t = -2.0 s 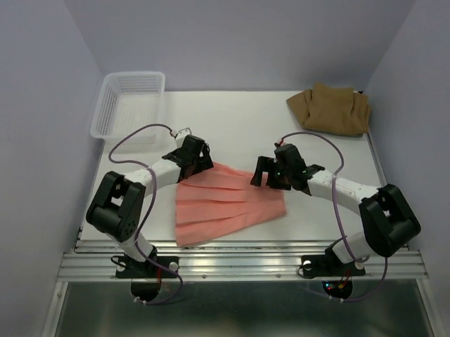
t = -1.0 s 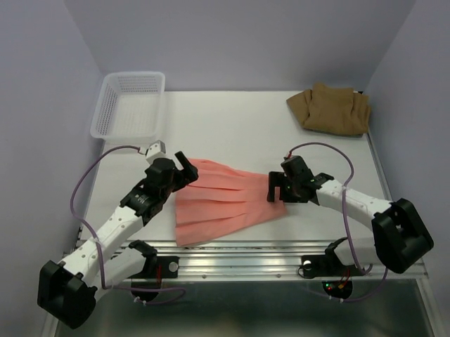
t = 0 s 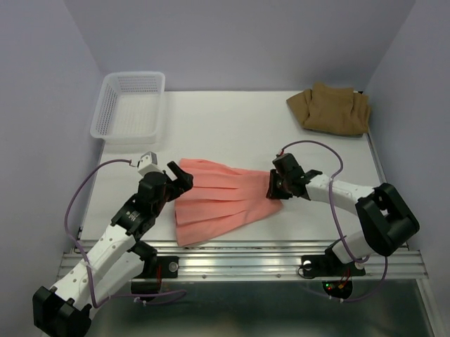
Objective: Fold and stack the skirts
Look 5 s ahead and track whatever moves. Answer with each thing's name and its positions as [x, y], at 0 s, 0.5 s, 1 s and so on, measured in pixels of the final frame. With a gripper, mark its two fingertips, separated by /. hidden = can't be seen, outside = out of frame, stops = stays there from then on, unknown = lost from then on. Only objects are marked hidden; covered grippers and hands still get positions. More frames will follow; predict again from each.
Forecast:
pink pleated skirt: [221, 199] [239, 193] [255, 188] [260, 186] [257, 190] [255, 194] stops
robot's left gripper: [172, 185]/[191, 176] [196, 190]/[215, 184] [210, 202]/[229, 199] [230, 201]/[236, 200] [234, 201]/[239, 201] [234, 202]/[240, 201] [235, 202]/[240, 201] [232, 201]/[239, 200] [220, 203]/[229, 201] [210, 194]/[230, 189] [228, 164]/[250, 161]
robot's right gripper: [269, 195]/[273, 195] [289, 184]/[289, 184] [301, 168]/[301, 168] [300, 164]/[300, 164] [278, 171]/[278, 171] [255, 184]/[255, 184] [245, 189]/[245, 189] [239, 192]/[241, 191] [227, 190]/[243, 186] [235, 164]/[261, 162] [254, 186]/[279, 183]

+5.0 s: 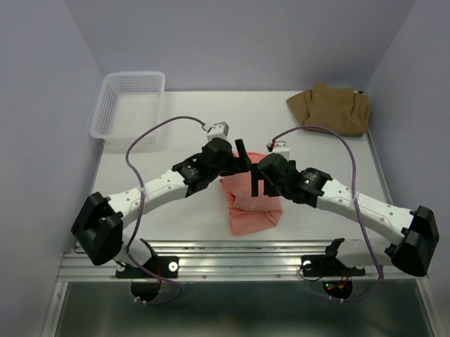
pink pleated skirt: [253, 194] [253, 194] [248, 188] [240, 183] [240, 183] [240, 183] [240, 183] [242, 182] [246, 176] [244, 173] [247, 172]
robot's left gripper: [228, 164]/[250, 161] [235, 178]/[255, 177] [239, 170]/[258, 168] [245, 163]/[264, 163] [241, 138]/[262, 138] [205, 198]/[223, 192] [202, 204]/[220, 195] [202, 200]/[221, 191] [208, 191]/[226, 183] [203, 185]/[222, 177] [179, 172]/[198, 162]
robot's right gripper: [254, 186]/[279, 183] [248, 208]/[271, 204] [241, 204]/[263, 201] [218, 200]/[241, 199] [243, 182]/[266, 182] [263, 162]/[286, 155] [250, 171]/[266, 157] [253, 169]/[268, 155] [257, 163]/[274, 150] [250, 162]/[263, 153] [261, 161]/[263, 160]

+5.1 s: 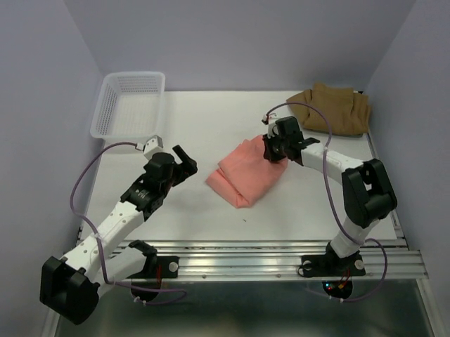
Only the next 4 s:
pink pleated skirt: [248, 171] [274, 136] [298, 104] [304, 85] [320, 85] [328, 100] [330, 105] stops
robot's left gripper: [175, 173]/[194, 162] [167, 177]/[186, 165] [164, 179]/[184, 167] [162, 178]/[182, 167] [163, 180]/[183, 169] [167, 181]/[186, 170] [169, 180]/[188, 170] [167, 174]/[186, 163] [161, 187]/[178, 174]
robot's right gripper: [266, 155]/[268, 154] [291, 113]/[294, 112] [309, 94]/[311, 93] [314, 71]/[317, 70] [340, 71]/[344, 71] [356, 100]/[358, 100] [345, 95]/[367, 99] [342, 76]/[367, 83] [312, 160]/[332, 170]

